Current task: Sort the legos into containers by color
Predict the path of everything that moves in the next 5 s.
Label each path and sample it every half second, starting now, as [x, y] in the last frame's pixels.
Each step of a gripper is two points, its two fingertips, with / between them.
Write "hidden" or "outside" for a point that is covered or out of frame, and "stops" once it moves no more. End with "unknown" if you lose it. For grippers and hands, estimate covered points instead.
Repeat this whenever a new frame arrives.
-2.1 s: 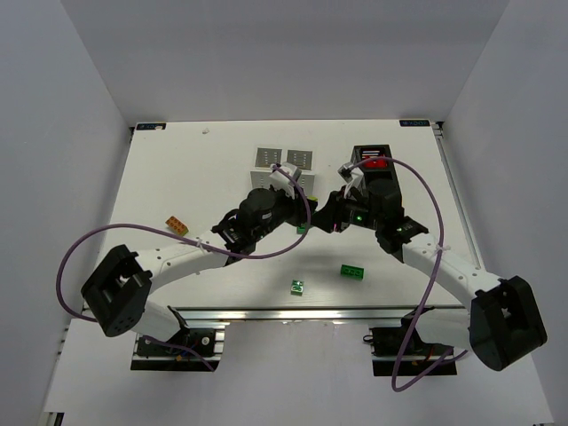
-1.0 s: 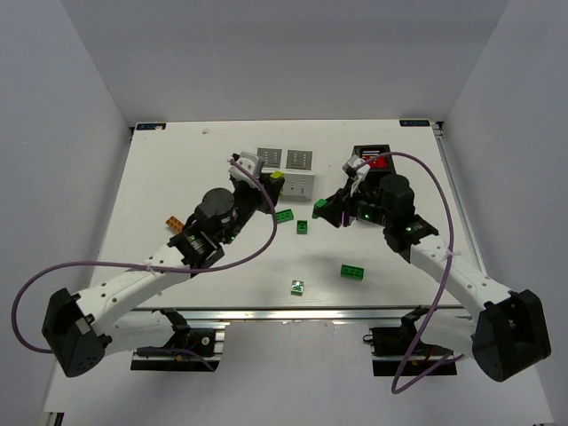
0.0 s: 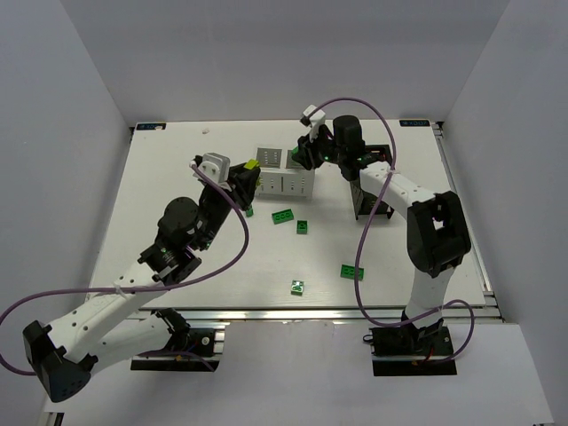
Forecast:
lime brick: [253, 170] [256, 170] [283, 186] [331, 194] [374, 179] [382, 173] [375, 184] [372, 189] [372, 189] hidden hidden
robot's left gripper: [250, 163]/[259, 167] [254, 165]/[262, 168] [283, 180]/[290, 185] [339, 187]/[344, 192] [377, 174]/[381, 180] [387, 158]/[392, 163] [380, 157]/[391, 166] [319, 150]/[320, 151] [241, 173]/[263, 181] [204, 174]/[233, 173] [155, 197]/[179, 179]
robot's right gripper: [293, 156]/[300, 150] [296, 159]/[307, 150] [333, 163]/[333, 163] [372, 208]/[372, 208] [380, 203]/[380, 203] [378, 203]/[378, 203] [380, 200]/[380, 200] [379, 200]/[379, 200] [342, 235]/[356, 210] [343, 238]/[358, 217] [348, 223]/[368, 204]

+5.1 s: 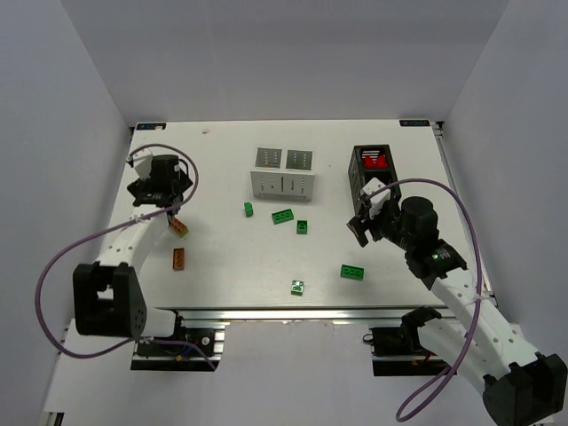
orange brick: [177, 225] [177, 225] [177, 225] [177, 225] [177, 225] [180, 225] [203, 212] [259, 211] [305, 217] [318, 225] [321, 231]
small lime brick: [182, 232] [182, 232] [182, 232] [182, 232] [182, 232] [185, 231] [207, 217] [260, 220] [302, 230] [315, 239] [319, 243]
robot's left gripper: [154, 199]/[177, 181] [157, 217]/[180, 201] [159, 221]/[179, 208] [162, 221]/[179, 211] [162, 227]/[179, 218] [169, 225]/[179, 220] [202, 207]/[212, 203] [280, 208]/[285, 211] [325, 219]/[325, 224] [327, 220]/[328, 226] [331, 226]/[332, 233]
robot's right gripper: [347, 223]/[367, 204] [348, 222]/[368, 203] [348, 222]/[368, 203] [348, 222]/[368, 203] [348, 222]/[369, 202] [348, 222]/[369, 202] [341, 228]/[360, 207] [325, 251]/[334, 226] [321, 251]/[329, 228] [318, 251]/[323, 230] [316, 250]/[320, 235]

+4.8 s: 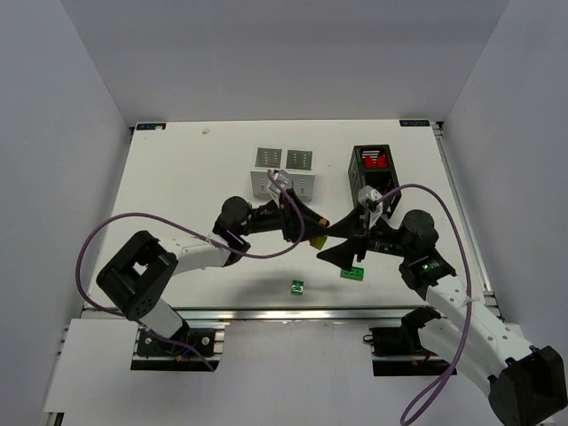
orange brick: [320, 228] [322, 234] [315, 229] [293, 200] [267, 185] [258, 182] [258, 183] [258, 183] [257, 182] [249, 180] hidden
small lime brick: [318, 241] [320, 245] [322, 251] [344, 216] [369, 185] [376, 196] [376, 197] hidden hidden hidden hidden
robot's left gripper: [329, 223]/[330, 230] [332, 228]/[332, 235] [325, 223]/[326, 233] [297, 193]/[303, 201] [261, 171]/[270, 175] [259, 171]/[267, 174] [260, 172]/[268, 175] [260, 172]/[268, 175] [258, 171]/[266, 174] [252, 167]/[260, 168] [270, 137]/[280, 138]
robot's right gripper: [316, 253]/[321, 232] [317, 248]/[319, 239] [318, 256]/[318, 245] [337, 214]/[345, 207] [375, 168]/[386, 166] [373, 180]/[384, 178] [374, 182]/[385, 179] [370, 183]/[388, 179] [369, 182]/[386, 177] [364, 185]/[364, 185] [356, 191]/[356, 191]

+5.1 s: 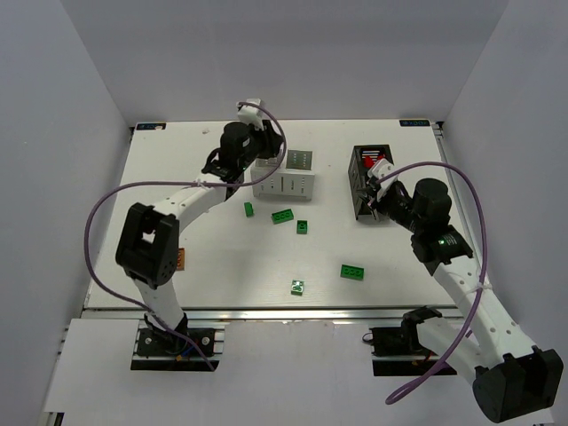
flat dark orange brick: [178, 259] hidden hidden [178, 259] [178, 259] [180, 259] [185, 260] [191, 268] [194, 274] [200, 272] [209, 267]
robot's left gripper: [270, 136]/[280, 137] [269, 141]/[279, 141] [269, 143]/[281, 143] [194, 187]/[217, 174] [171, 250]/[194, 233] [163, 260]/[185, 243] [181, 251]/[201, 239] [184, 267]/[208, 254] [186, 275]/[211, 264] [195, 274]/[215, 267] [199, 271]/[220, 263]

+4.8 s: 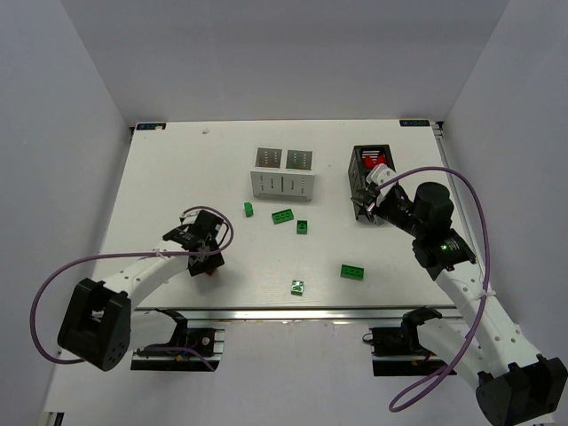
flat dark orange brick: [209, 267] [209, 266] [209, 265] [217, 264] [245, 206] hidden hidden hidden [268, 165] stops
robot's left gripper: [202, 270]/[216, 265] [195, 272]/[220, 262] [201, 262]/[218, 254] [211, 258]/[221, 254] [245, 192]/[255, 191] [263, 148]/[272, 149] [267, 134]/[276, 135] [262, 143]/[280, 144] [243, 130]/[271, 132] [225, 155]/[253, 159] [217, 157]/[246, 160]
robot's right gripper: [351, 197]/[356, 191] [351, 197]/[356, 191] [351, 197]/[356, 191] [351, 197]/[357, 190] [355, 193]/[355, 193] [355, 194]/[355, 194] [355, 194]/[355, 194] [355, 194]/[355, 194] [349, 203]/[359, 189] [343, 233]/[350, 213] [348, 254]/[354, 235]

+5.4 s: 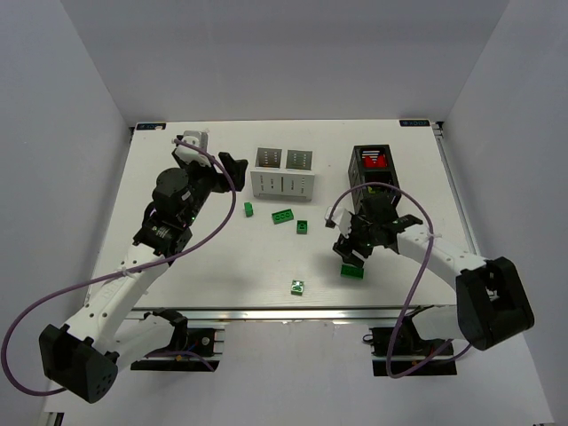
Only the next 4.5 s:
long green brick: [352, 272] [351, 271] [349, 270] [349, 270] [350, 270] [350, 269] [333, 241] [303, 174] hidden [301, 159]
robot's left gripper: [215, 157]/[245, 160] [215, 157]/[245, 161] [215, 157]/[245, 161] [215, 157]/[245, 161] [215, 157]/[245, 161] [215, 157]/[245, 161] [216, 159]/[245, 163] [219, 160]/[247, 164] [221, 162]/[250, 166] [226, 167]/[254, 172]
robot's right gripper: [343, 261]/[351, 240] [342, 265]/[351, 243] [336, 255]/[346, 231] [334, 270]/[343, 247] [336, 275]/[343, 253] [341, 271]/[345, 261] [323, 240]/[326, 231] [293, 159]/[299, 150] [292, 143]/[299, 135] [285, 157]/[301, 137]

